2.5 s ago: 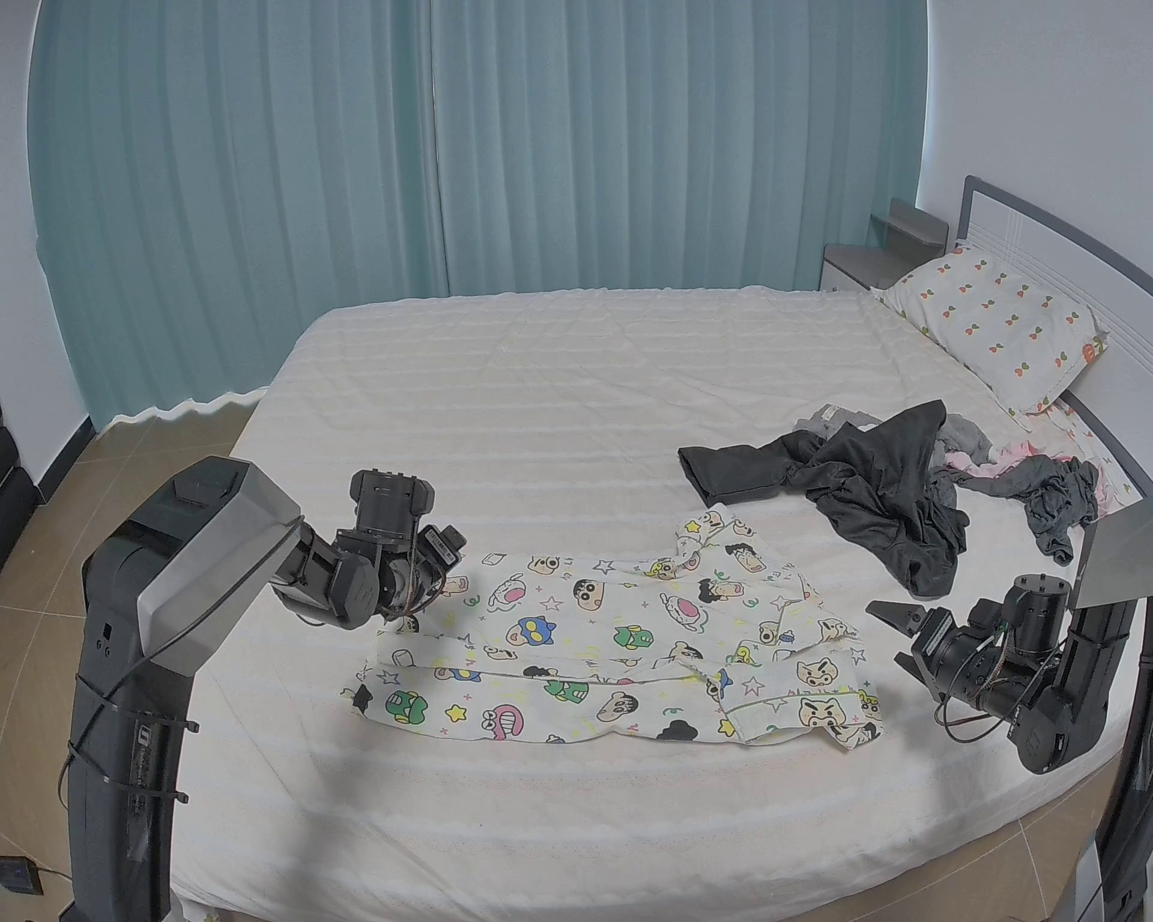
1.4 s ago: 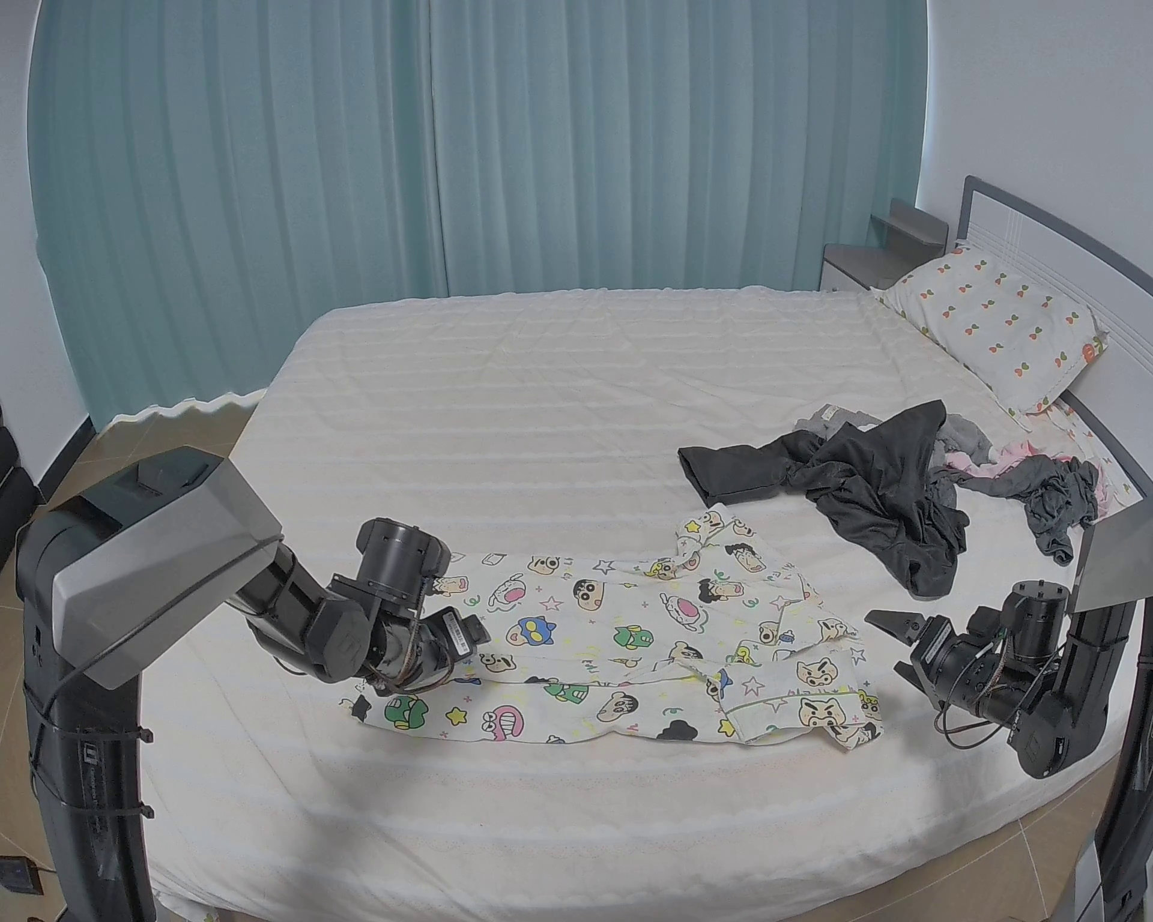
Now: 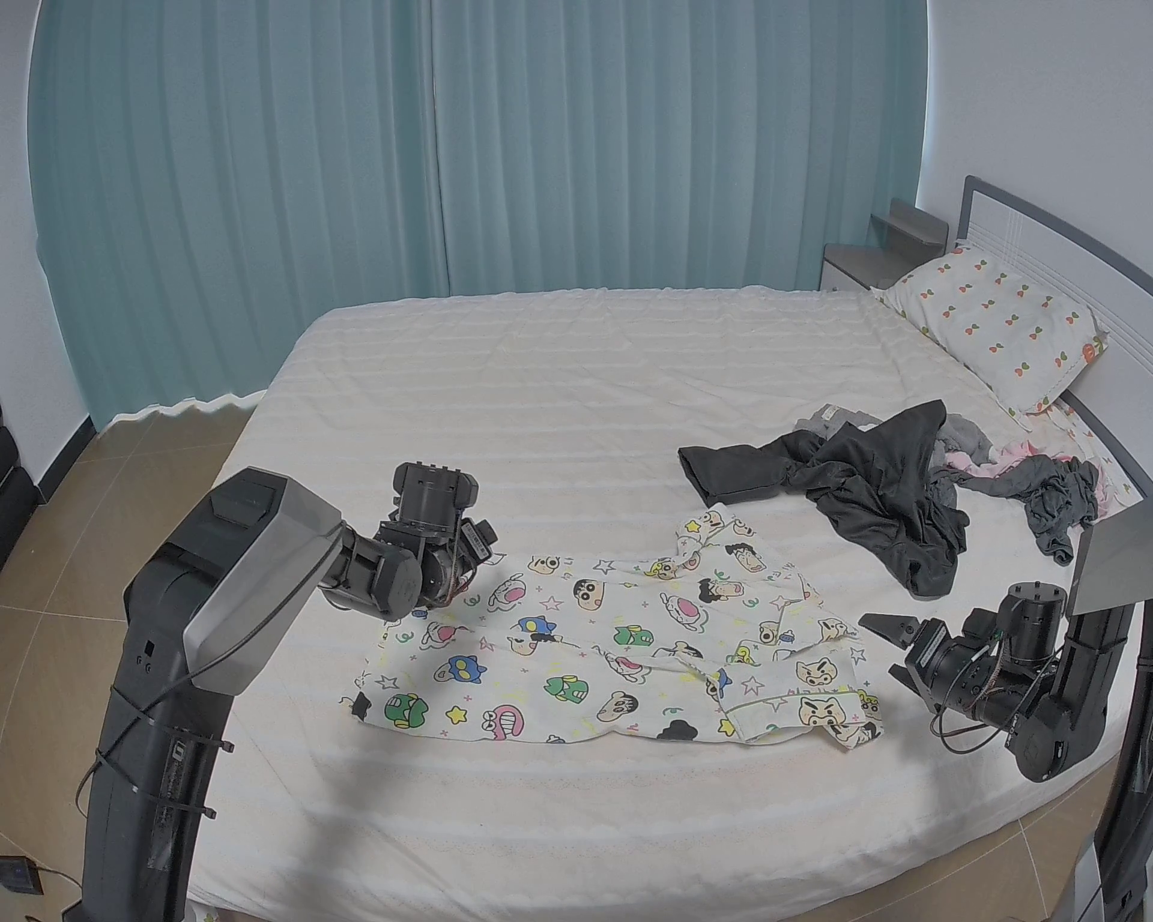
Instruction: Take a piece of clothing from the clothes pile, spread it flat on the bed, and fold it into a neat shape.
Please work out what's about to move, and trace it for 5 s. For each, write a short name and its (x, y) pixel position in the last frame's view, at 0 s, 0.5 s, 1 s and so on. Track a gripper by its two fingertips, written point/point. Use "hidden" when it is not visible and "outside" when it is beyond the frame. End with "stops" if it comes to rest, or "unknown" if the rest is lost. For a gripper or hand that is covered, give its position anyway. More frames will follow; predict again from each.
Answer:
robot's left gripper: (421, 575)/(484, 536) (364, 599)/(431, 584) (362, 641)/(422, 649) (378, 660)/(436, 670) (380, 667)/(438, 677) (374, 668)/(432, 678) (398, 684)/(401, 685) (384, 700)/(387, 700) (368, 711)/(371, 711) (337, 717)/(390, 728) (311, 721)/(364, 719)
robot's right gripper: (864, 620)/(892, 668) (863, 622)/(891, 670) (862, 626)/(890, 673) (861, 626)/(890, 674) (861, 626)/(890, 674) (861, 625)/(890, 673) (860, 627)/(889, 675) (859, 629)/(889, 676) (860, 628)/(890, 675) (856, 632)/(889, 675) (818, 656)/(858, 684)

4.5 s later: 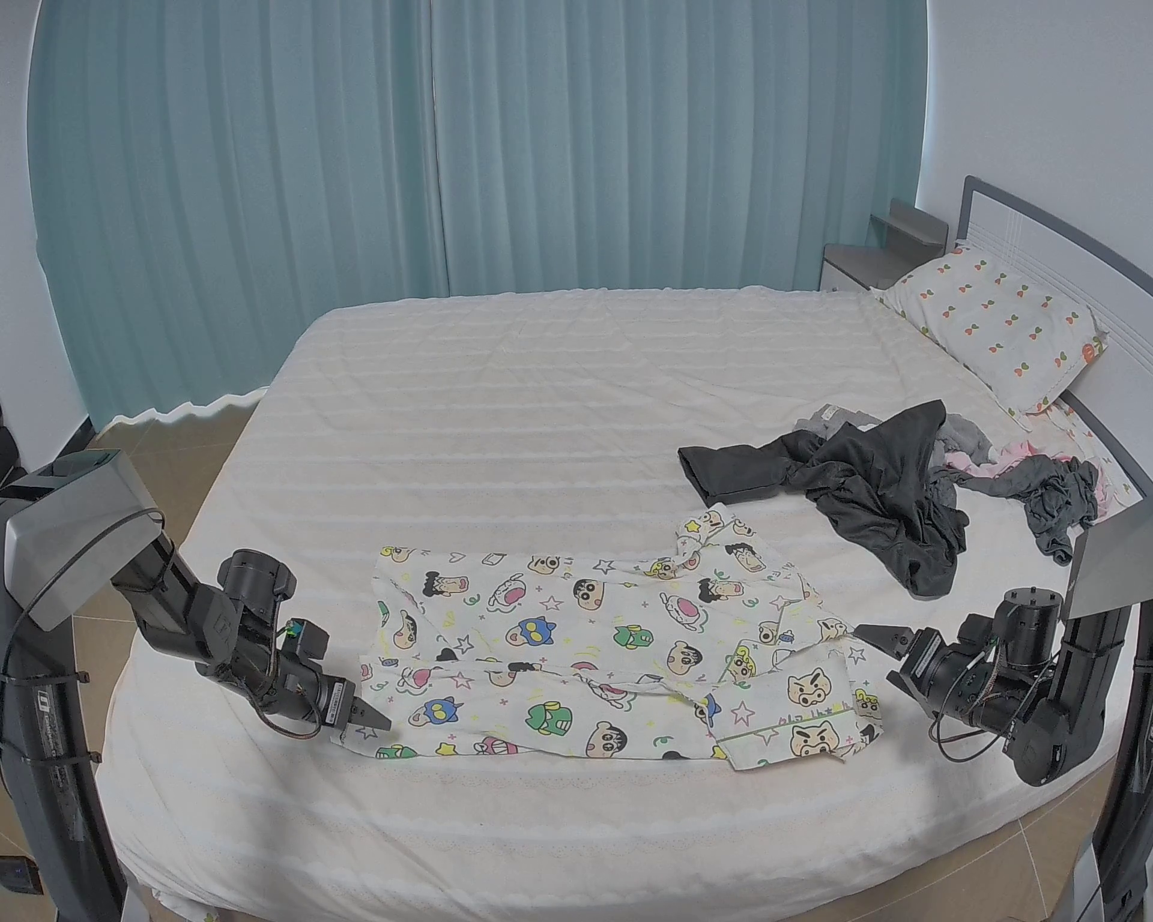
robot's left gripper: (337, 717)/(390, 728) (311, 721)/(364, 719) (302, 719)/(350, 708) (305, 727)/(352, 717) (306, 729)/(353, 718) (316, 719)/(361, 691) (328, 730)/(389, 701) (324, 726)/(393, 716) (342, 712)/(412, 716) (394, 707)/(398, 707) (381, 689)/(385, 688)
robot's right gripper: (856, 632)/(889, 675) (818, 656)/(858, 684) (792, 675)/(812, 685) (811, 641)/(813, 642) (797, 636)/(817, 647) (833, 627)/(874, 656) (847, 669)/(885, 708) (840, 697)/(882, 731) (849, 703)/(893, 731) (850, 689)/(890, 713) (826, 687)/(868, 707)

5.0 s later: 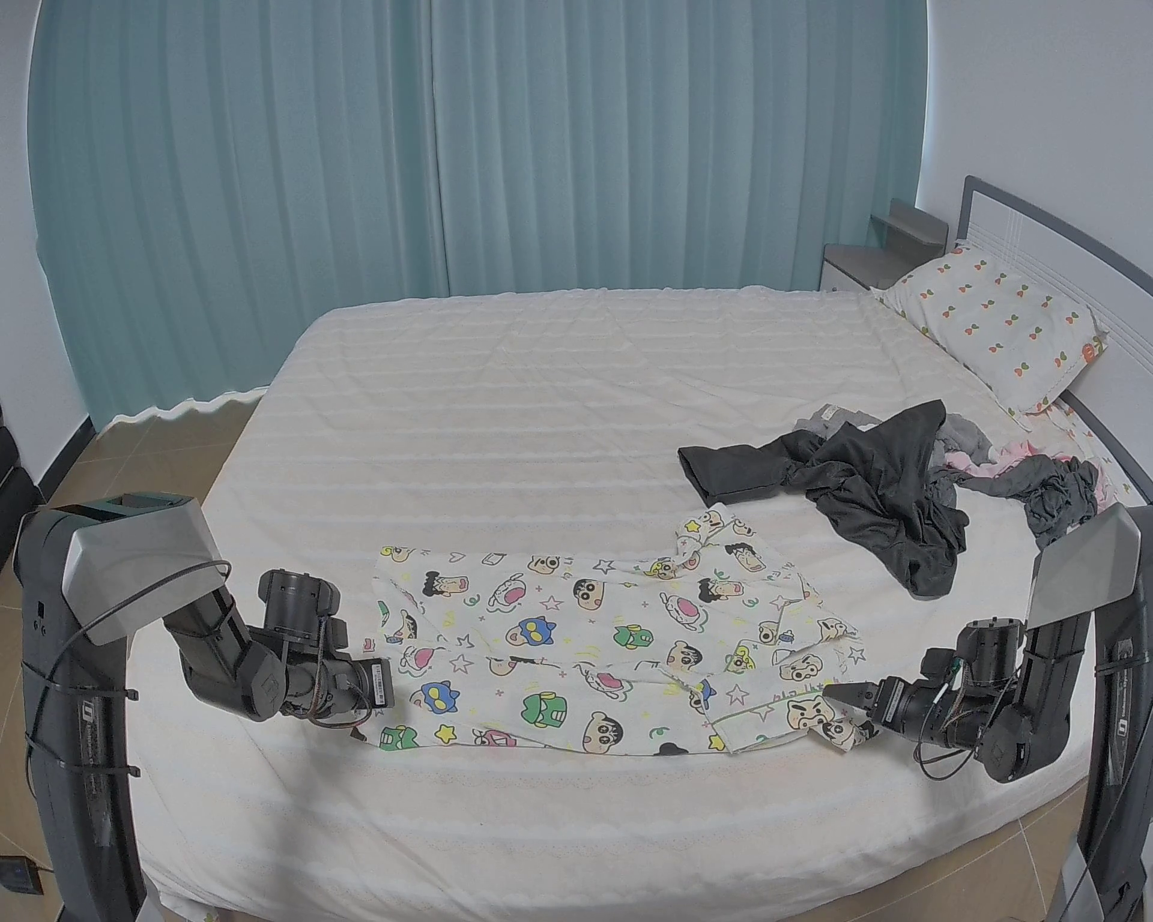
white cartoon-print shirt: (609, 652) (609, 652) (609, 652) (609, 652) (609, 652) (609, 652) (609, 652) (609, 653) (609, 659) (610, 672) (610, 685)
robot's left gripper: (381, 689)/(385, 688) (374, 686)/(378, 686) (373, 693)/(377, 692) (373, 694)/(377, 694) (374, 693)/(377, 693) (375, 695)/(379, 695) (375, 698)/(379, 698) (372, 702)/(375, 702) (368, 704)/(373, 704) (328, 696)/(393, 676) (311, 668)/(372, 638)
robot's right gripper: (826, 687)/(868, 707) (816, 697)/(862, 712) (830, 686)/(878, 697) (835, 696)/(883, 710) (830, 681)/(876, 698) (810, 687)/(858, 702) (799, 693)/(833, 698) (815, 696)/(818, 696) (824, 689)/(831, 690) (824, 639)/(868, 669) (852, 616)/(890, 651)

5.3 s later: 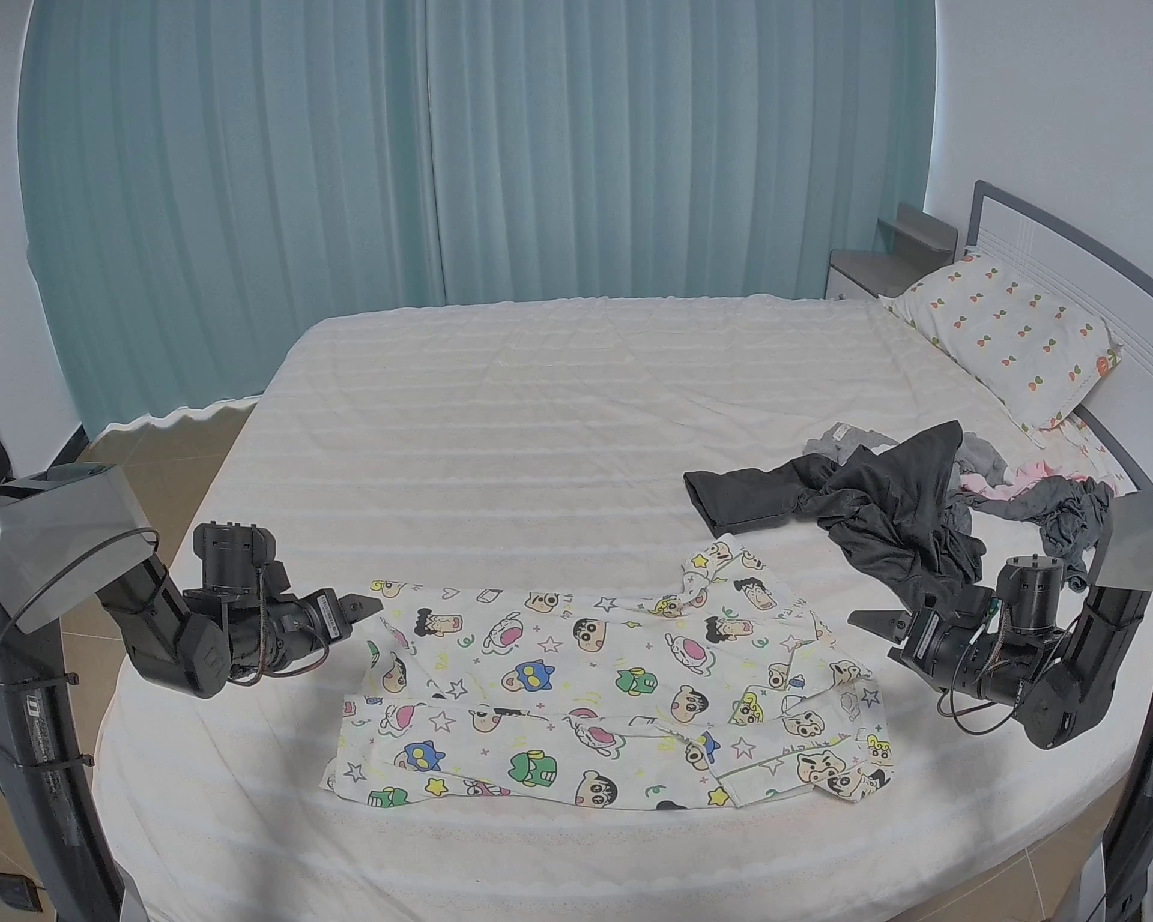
robot's left gripper: (317, 630)/(378, 604) (345, 595)/(408, 581) (366, 608)/(429, 603) (368, 617)/(431, 614) (400, 589)/(403, 589) (389, 572)/(392, 571) (390, 577)/(393, 576) (389, 578)/(392, 577) (389, 576)/(392, 575) (387, 575)/(390, 574) (382, 562)/(385, 561)
robot's right gripper: (851, 618)/(889, 652) (844, 621)/(883, 653) (837, 629)/(877, 660) (835, 633)/(875, 664) (821, 604)/(861, 635) (782, 568)/(827, 602) (755, 584)/(805, 615) (743, 590)/(795, 616) (756, 599)/(765, 603) (763, 584)/(765, 585) (788, 570)/(790, 571)

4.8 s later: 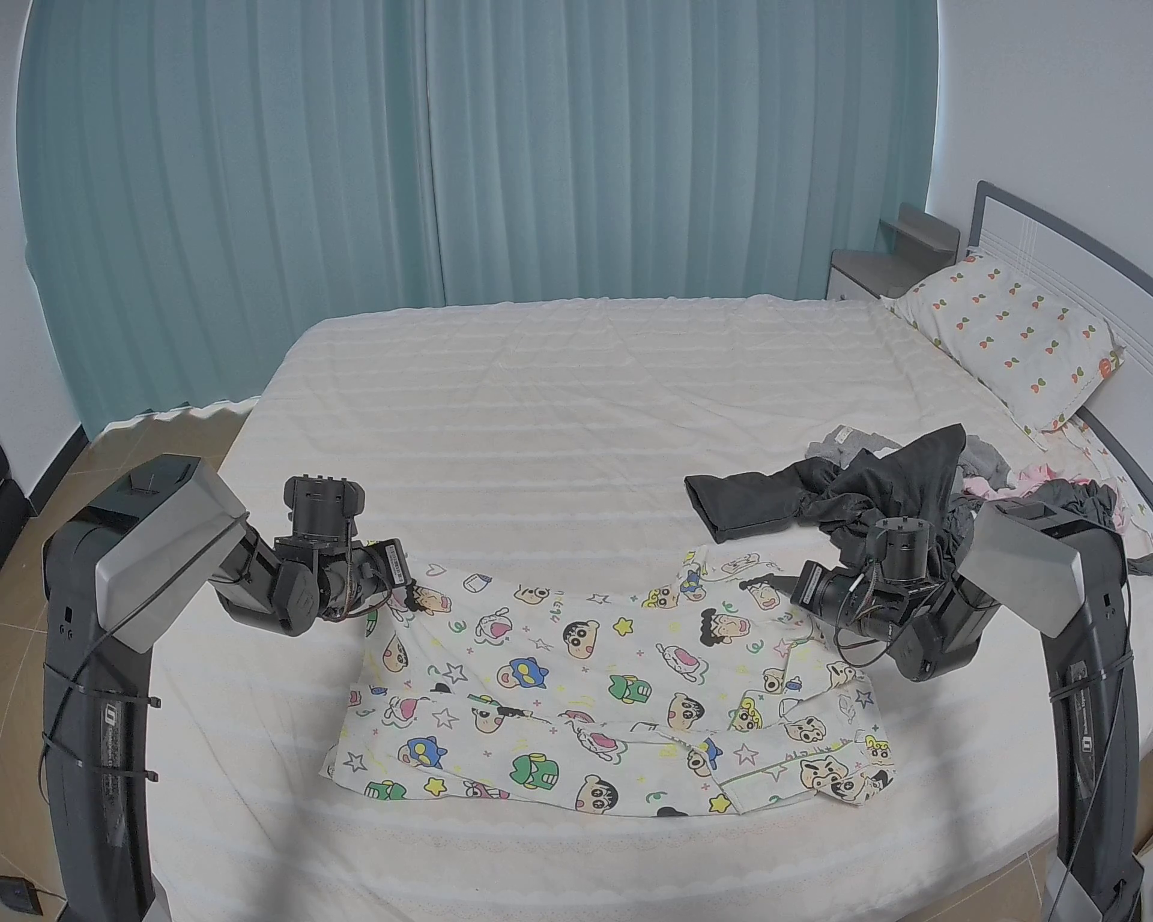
white cartoon-print shirt: (607, 693) (605, 686) (605, 696) (602, 708) (603, 721) stops
robot's left gripper: (383, 567)/(387, 566) (381, 547)/(384, 546) (378, 569)/(381, 568) (371, 592)/(374, 591) (370, 629)/(373, 628) (372, 662)/(375, 662) (348, 672)/(394, 665) (316, 668)/(377, 651) (306, 672)/(357, 642) (311, 700)/(360, 670) (311, 708)/(360, 678)
robot's right gripper: (776, 578)/(778, 579) (796, 562)/(798, 563) (800, 578)/(801, 579) (805, 616)/(807, 617) (817, 669)/(819, 670) (830, 703)/(832, 704) (823, 689)/(854, 691) (799, 673)/(839, 672) (773, 668)/(817, 669) (763, 679)/(791, 680) (802, 695)/(804, 695)

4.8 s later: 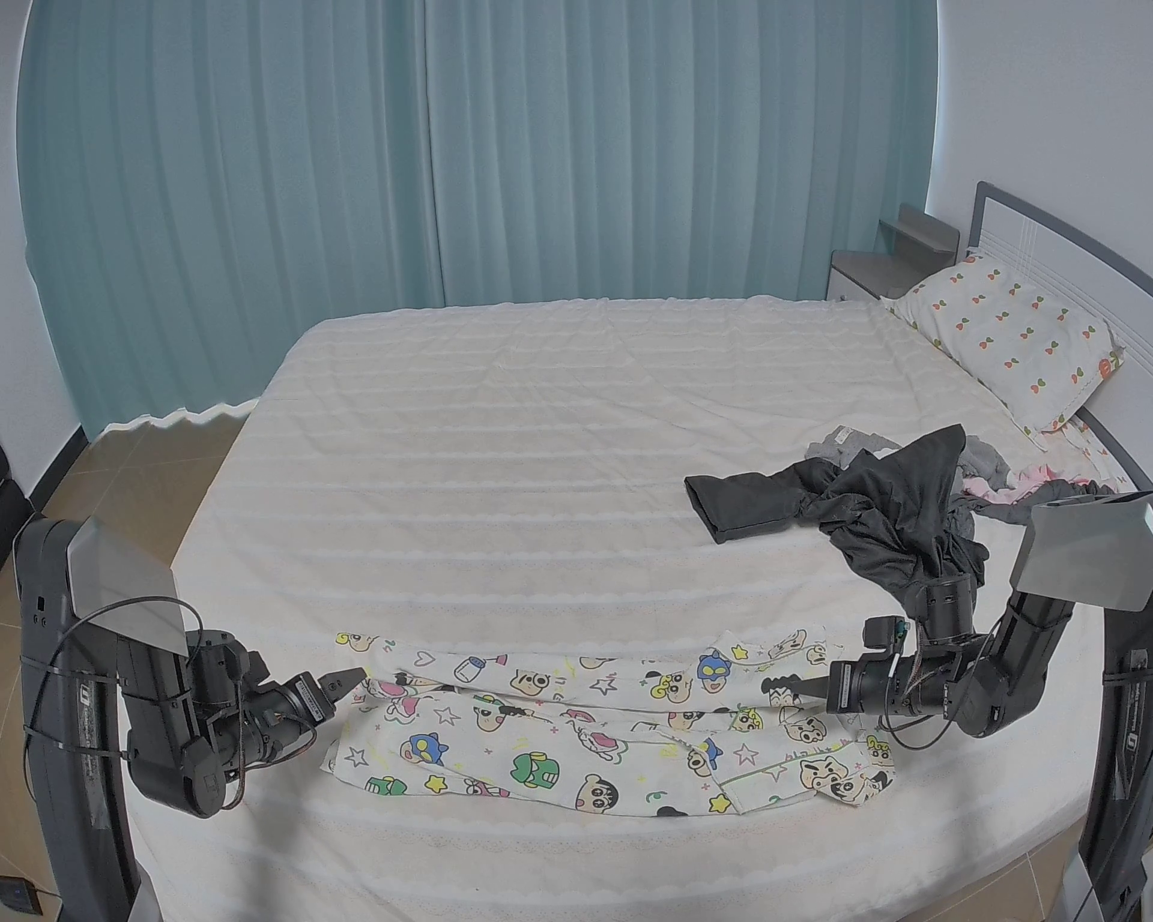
robot's left gripper: (311, 705)/(361, 675) (311, 710)/(360, 680) (311, 711)/(361, 680) (311, 711)/(360, 680) (312, 710)/(359, 676) (312, 708)/(358, 673) (311, 704)/(358, 669) (330, 667)/(385, 641) (355, 630)/(416, 629) (386, 635)/(389, 635) (384, 592)/(386, 592)
robot's right gripper: (796, 687)/(798, 687) (816, 718)/(819, 718) (816, 726)/(842, 720) (835, 677)/(886, 677) (752, 641)/(808, 655) (759, 675)/(818, 691) (788, 649)/(840, 679) (833, 641)/(869, 682) (854, 650)/(885, 694) stops

